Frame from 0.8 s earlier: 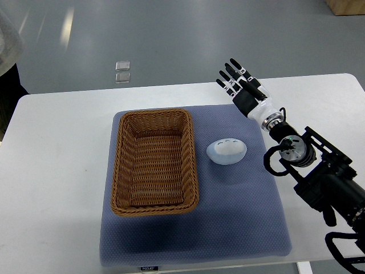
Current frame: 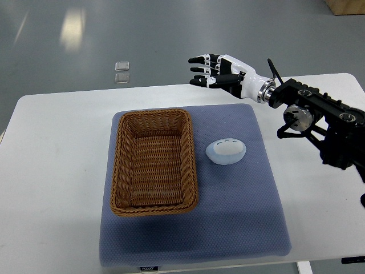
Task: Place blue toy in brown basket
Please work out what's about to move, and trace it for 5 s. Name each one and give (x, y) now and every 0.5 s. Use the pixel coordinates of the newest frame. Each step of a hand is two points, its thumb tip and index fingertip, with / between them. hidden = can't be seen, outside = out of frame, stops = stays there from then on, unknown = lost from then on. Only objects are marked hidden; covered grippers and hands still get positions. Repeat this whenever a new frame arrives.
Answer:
pale blue egg-shaped plush toy: (226, 151) (226, 151) (226, 151) (226, 151) (228, 153) (215, 134) (198, 111) (174, 135) (164, 151) (168, 152) (168, 153)
black and white five-fingered robot hand: (208, 83)/(189, 60) (221, 134)/(201, 119) (220, 151)/(203, 136) (219, 159)/(204, 143) (225, 166)/(210, 150) (210, 145)/(198, 129) (189, 116)/(181, 101) (166, 140)/(157, 127) (156, 159)/(146, 145) (149, 150)/(136, 135) (157, 101)/(140, 82)

